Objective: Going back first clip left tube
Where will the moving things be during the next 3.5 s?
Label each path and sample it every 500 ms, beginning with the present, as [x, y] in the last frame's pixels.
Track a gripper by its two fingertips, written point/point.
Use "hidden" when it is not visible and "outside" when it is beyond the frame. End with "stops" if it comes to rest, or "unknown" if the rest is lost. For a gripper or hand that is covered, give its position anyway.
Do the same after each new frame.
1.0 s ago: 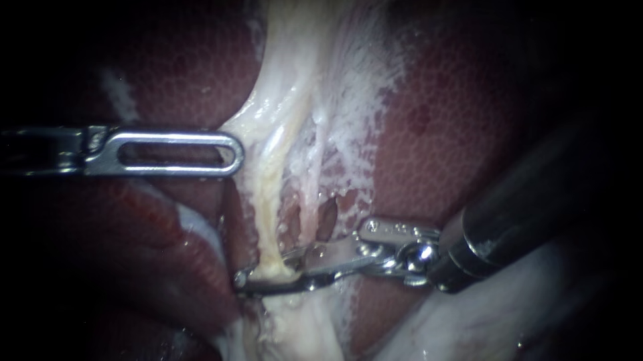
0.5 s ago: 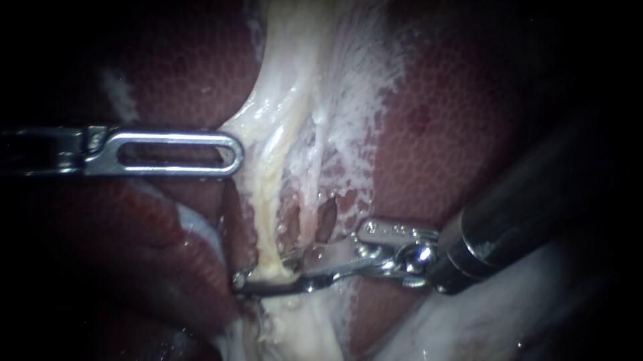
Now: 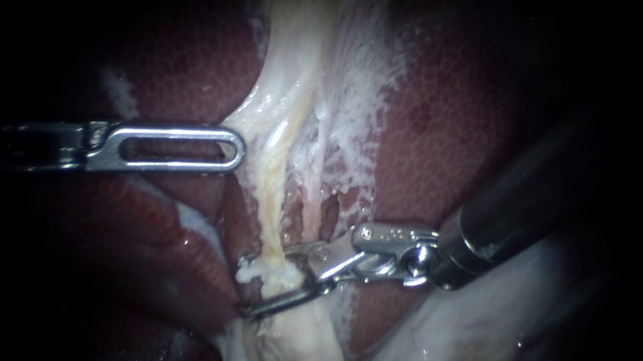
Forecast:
white surgical clip: [268, 271] [276, 271] [280, 272] [280, 274] [280, 275] [282, 275] [287, 276] [290, 278]
pale yellow duct with gallbladder neck: [276, 156] [277, 156] [278, 156] [278, 157] [278, 157] [282, 157] [293, 162] [300, 165]
left gripper: [244, 150]/[241, 146] [245, 149]/[241, 145] [245, 149]/[241, 145] [244, 149]/[241, 145] [244, 149]/[241, 145] [247, 148]/[243, 144] [264, 166]/[263, 161] [276, 180]/[278, 173]
right gripper: [241, 261]/[244, 313] [239, 258]/[247, 316] [260, 244]/[273, 306] [323, 232]/[334, 293] [381, 194]/[392, 261] [394, 186]/[406, 254] stops

